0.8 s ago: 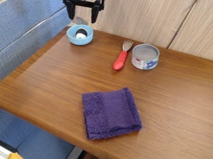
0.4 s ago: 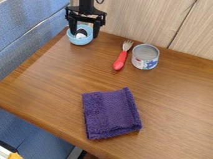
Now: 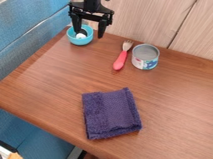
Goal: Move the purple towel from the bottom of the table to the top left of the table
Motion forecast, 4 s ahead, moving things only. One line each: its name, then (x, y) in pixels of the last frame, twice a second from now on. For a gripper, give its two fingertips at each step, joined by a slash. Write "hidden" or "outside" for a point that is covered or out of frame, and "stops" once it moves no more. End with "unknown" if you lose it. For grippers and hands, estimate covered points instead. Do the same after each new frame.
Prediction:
purple towel: (111, 113) (111, 113) (111, 113) (111, 113) (115, 108) (102, 90) (87, 71) (79, 66) (72, 61)
red-handled fork: (123, 56) hidden hidden hidden hidden (123, 56) (125, 53) (125, 51) (124, 49)
tin can: (145, 57) (145, 57) (145, 57) (145, 57) (145, 57) (145, 57) (148, 62) stops
black robot gripper: (77, 33)/(100, 38) (82, 57)/(105, 65) (87, 82)/(111, 92) (92, 106)/(116, 119) (99, 107)/(122, 119) (86, 86)/(109, 93) (73, 69)/(95, 71) (65, 64)/(87, 65) (58, 58)/(80, 59)

